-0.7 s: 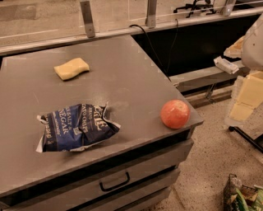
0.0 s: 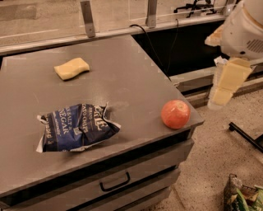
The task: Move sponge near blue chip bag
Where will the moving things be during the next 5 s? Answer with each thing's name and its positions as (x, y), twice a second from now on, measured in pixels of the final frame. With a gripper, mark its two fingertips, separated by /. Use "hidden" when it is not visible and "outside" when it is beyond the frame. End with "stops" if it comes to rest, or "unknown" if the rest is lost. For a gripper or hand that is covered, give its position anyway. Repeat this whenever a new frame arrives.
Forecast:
robot gripper: (214, 108)/(206, 42) (179, 86)/(175, 24) (149, 74)/(147, 17) (125, 69)/(126, 15) (113, 68)/(114, 15) (110, 68)/(114, 18) (105, 71)/(114, 27) (94, 74)/(106, 36) (87, 75)/(98, 43) (82, 75)/(91, 50) (81, 75)/(84, 60)

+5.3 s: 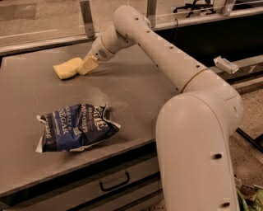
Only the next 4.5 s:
yellow sponge: (70, 68) (73, 66) (83, 59) (82, 69) (81, 79) (79, 86) (76, 90) (75, 94) (77, 98) (77, 98)
robot gripper: (81, 73)/(83, 61) (84, 70)/(86, 58) (94, 62)/(96, 49) (95, 72)/(96, 59) (95, 82)/(96, 69) (95, 90)/(95, 76) (92, 93)/(92, 79) (91, 98)/(92, 78) (93, 104)/(95, 68) (100, 92)/(105, 46)

